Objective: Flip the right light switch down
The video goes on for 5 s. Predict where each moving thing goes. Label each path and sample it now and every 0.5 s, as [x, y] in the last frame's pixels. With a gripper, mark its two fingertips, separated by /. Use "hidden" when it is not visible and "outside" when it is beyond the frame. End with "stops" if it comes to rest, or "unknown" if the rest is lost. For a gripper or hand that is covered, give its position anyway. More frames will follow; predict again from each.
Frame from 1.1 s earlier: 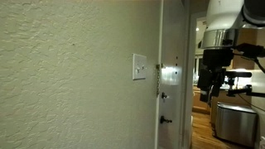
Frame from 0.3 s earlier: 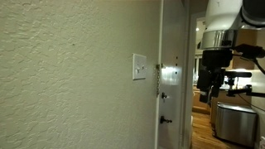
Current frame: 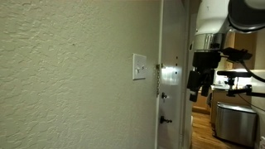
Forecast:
gripper: [203, 96]/[193, 101] [182, 91]/[174, 95] [172, 81]/[166, 85] [171, 80]/[165, 84] [164, 82]/[158, 85] [158, 77]/[151, 79] [154, 70]/[149, 71] [149, 68]/[146, 68] [146, 64]/[146, 64] [145, 64]/[144, 64] [144, 66]/[143, 66]

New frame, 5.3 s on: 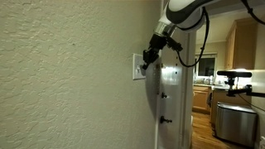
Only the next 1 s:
gripper: [144, 69]/[144, 69] [146, 70]/[146, 70] [160, 77]/[156, 79]

